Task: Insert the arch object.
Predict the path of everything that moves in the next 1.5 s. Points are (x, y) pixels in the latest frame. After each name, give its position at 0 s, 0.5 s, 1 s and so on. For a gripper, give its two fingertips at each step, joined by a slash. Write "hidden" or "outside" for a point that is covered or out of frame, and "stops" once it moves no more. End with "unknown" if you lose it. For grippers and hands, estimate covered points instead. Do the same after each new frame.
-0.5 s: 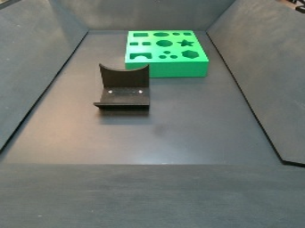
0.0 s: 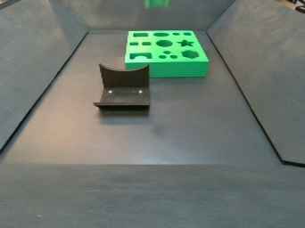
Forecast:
green arch-shaped peg: (157, 3) (153, 20) (142, 34) (138, 39)
robot gripper: outside (138, 10)/(167, 10) (128, 25)/(155, 24) (125, 32)/(151, 31)

